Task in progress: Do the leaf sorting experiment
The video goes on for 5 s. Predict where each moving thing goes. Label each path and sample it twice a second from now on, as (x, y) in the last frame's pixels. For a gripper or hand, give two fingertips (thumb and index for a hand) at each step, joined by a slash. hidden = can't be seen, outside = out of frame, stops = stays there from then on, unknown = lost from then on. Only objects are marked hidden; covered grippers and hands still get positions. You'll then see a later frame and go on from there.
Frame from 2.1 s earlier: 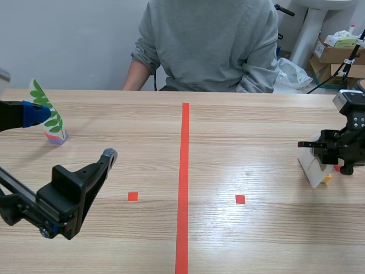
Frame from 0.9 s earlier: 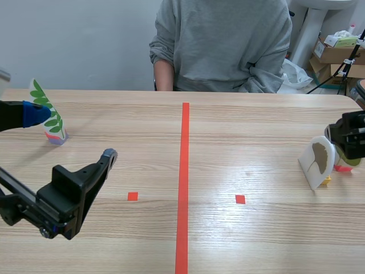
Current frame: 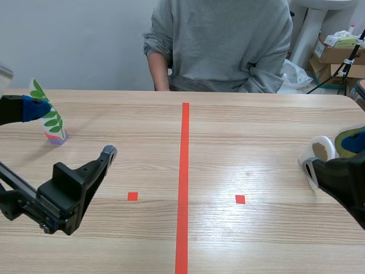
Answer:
robot's left gripper: (47, 110)/(107, 146) (47, 112)/(107, 147) (47, 112)/(107, 147) (47, 112)/(107, 147) (47, 112)/(107, 147) (47, 112)/(107, 147) (47, 112)/(107, 147) (47, 112)/(107, 147) (47, 112)/(107, 147) (78, 145)/(119, 182) (130, 143)/(158, 175)

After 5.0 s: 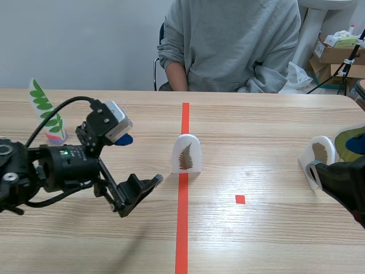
white arched card with fern leaf: (186, 155) (186, 155) (186, 154) (186, 154) (187, 153) (161, 148) (81, 142) (37, 138) (38, 142) (43, 148) (44, 148)
robot's left gripper: (130, 143)/(158, 175) (159, 137)/(185, 163) (173, 145)/(198, 171) (182, 152)/(190, 160) (186, 155)/(187, 155) (175, 157)/(176, 158) (72, 149)/(73, 149) (34, 134)/(35, 134) (37, 146)/(38, 146) (42, 149)/(48, 149) (27, 147)/(66, 149)

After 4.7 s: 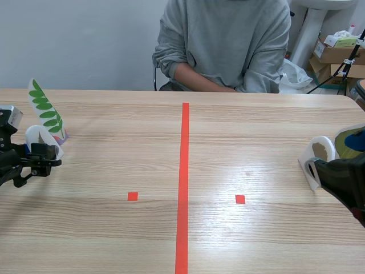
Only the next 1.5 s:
hand on the left: outside (250, 55)/(250, 62) (250, 68)/(250, 75) (248, 75)/(247, 83)
robot's left gripper: (36, 149)/(54, 149) (18, 137)/(58, 145) (35, 110)/(78, 145) (75, 123)/(120, 172)

